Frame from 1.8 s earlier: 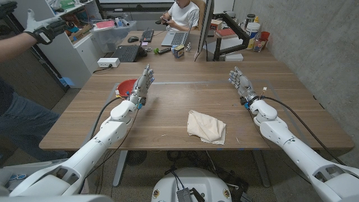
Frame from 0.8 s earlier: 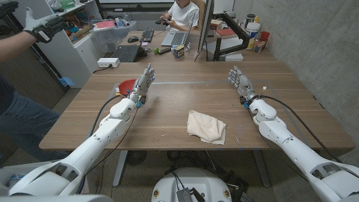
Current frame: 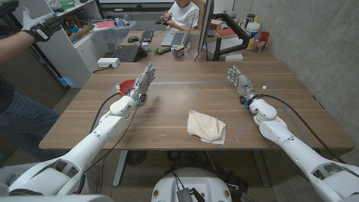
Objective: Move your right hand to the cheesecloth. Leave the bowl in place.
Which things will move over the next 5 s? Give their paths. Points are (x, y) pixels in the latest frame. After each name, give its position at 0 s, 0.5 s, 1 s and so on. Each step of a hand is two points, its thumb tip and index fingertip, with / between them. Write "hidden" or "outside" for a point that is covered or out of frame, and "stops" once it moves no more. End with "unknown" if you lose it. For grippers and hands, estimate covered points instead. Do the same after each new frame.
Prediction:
right robot hand: (237, 72)/(234, 66) (237, 72)/(233, 66) (238, 71)/(235, 65) (237, 71)/(234, 64) (236, 71)/(233, 63) (236, 70)/(232, 62) (234, 70)/(230, 62) (233, 69)/(225, 60) (231, 69)/(224, 59) (229, 69)/(222, 59) (226, 69)/(220, 60)
gloved human hand: (25, 7)/(56, 13) (20, 6)/(51, 12) (13, 5)/(45, 9) (8, 4)/(39, 6) (2, 4)/(34, 3) (0, 5)/(27, 1) outside outside outside outside outside

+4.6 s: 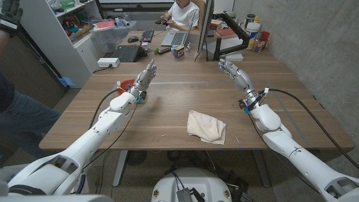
right robot hand: (229, 69)/(222, 59) (226, 69)/(219, 60) (223, 69)/(217, 60) (220, 70)/(215, 60) (218, 72)/(214, 62) (216, 77)/(212, 66) (214, 82)/(209, 70) (210, 87)/(206, 75) (206, 92)/(202, 79) (203, 96)/(199, 81) (200, 100)/(196, 85)

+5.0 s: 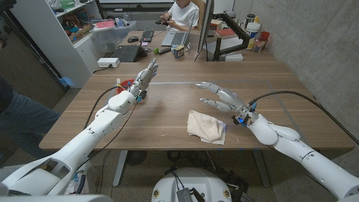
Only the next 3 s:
right robot hand: (200, 100)/(196, 85) (198, 105)/(194, 89) (197, 110)/(192, 94) (195, 116)/(190, 100) (194, 122)/(188, 106) (193, 125)/(187, 110) (193, 127)/(187, 113)

